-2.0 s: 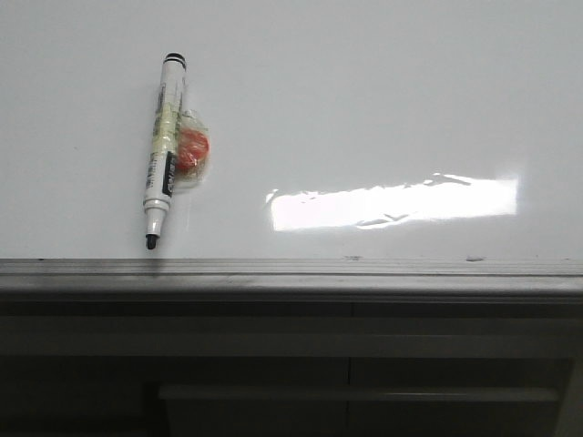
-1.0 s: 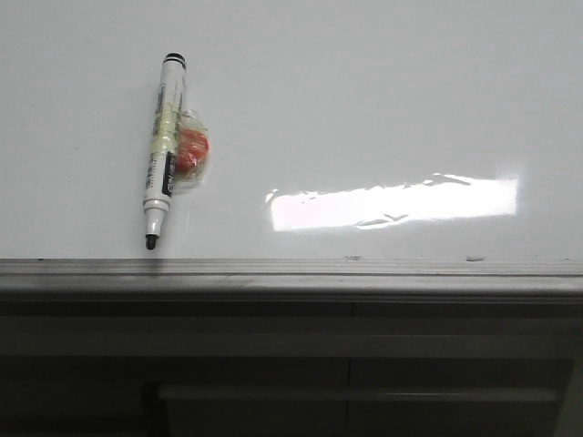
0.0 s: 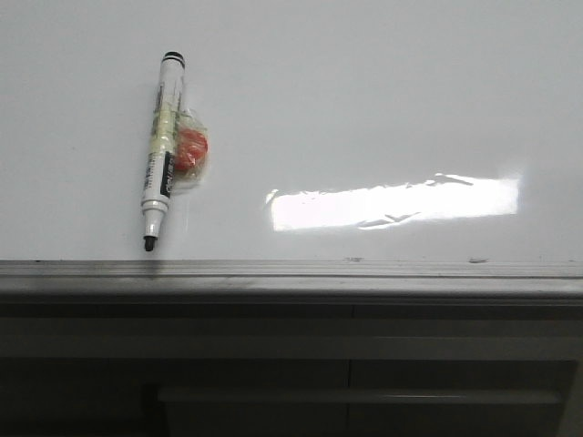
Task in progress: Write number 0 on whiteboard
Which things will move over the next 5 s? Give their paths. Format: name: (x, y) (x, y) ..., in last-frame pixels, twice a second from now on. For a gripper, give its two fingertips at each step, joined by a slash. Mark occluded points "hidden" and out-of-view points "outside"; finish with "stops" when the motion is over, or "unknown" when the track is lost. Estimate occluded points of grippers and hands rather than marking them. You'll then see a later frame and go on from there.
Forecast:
white marker with taped red magnet: (167, 149) (167, 149) (167, 149) (170, 146) (203, 111) (174, 59) (87, 5) (71, 9) (96, 7) (224, 4) (352, 2)
left gripper: outside outside (138, 122)/(78, 148) (183, 192)/(124, 207) (193, 199)/(152, 197) (127, 195)/(130, 160) (47, 141)/(75, 89) (25, 150)/(56, 97) (25, 151)/(57, 97) outside outside

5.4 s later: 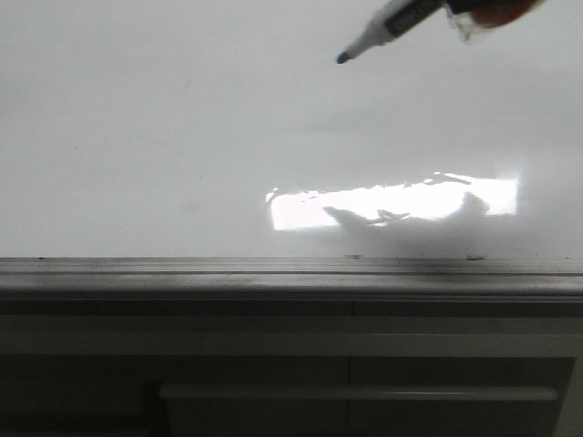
white marker with taped red magnet: (455, 0) (451, 5) (425, 36) (427, 72) (449, 92) (474, 65) (475, 4) (399, 24) hidden (35, 5) hidden
right gripper: (454, 7)/(445, 0) (440, 16)/(435, 4) (406, 45)/(406, 32) (405, 85)/(406, 71) (427, 110)/(426, 95) (455, 83)/(452, 69) (459, 17)/(455, 4) (382, 40)/(379, 27) outside outside outside

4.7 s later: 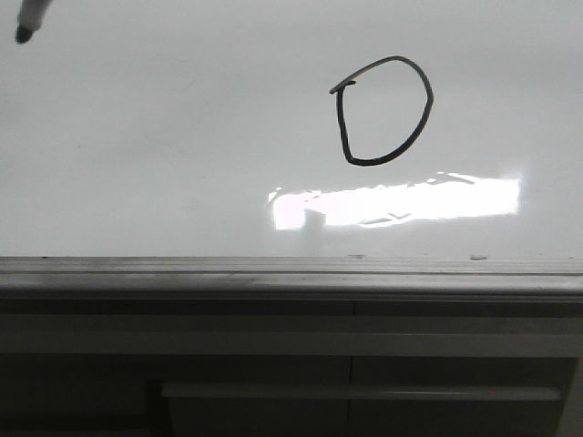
white marker with taped red magnet: (35, 5) hidden hidden hidden hidden hidden (146, 27) (215, 80) (220, 77) (222, 84) (224, 91)
left gripper: outside outside outside outside outside outside (179, 66)/(150, 83) (242, 127)/(211, 139) (248, 123)/(217, 137) (251, 80)/(194, 111) (254, 38)/(171, 85)

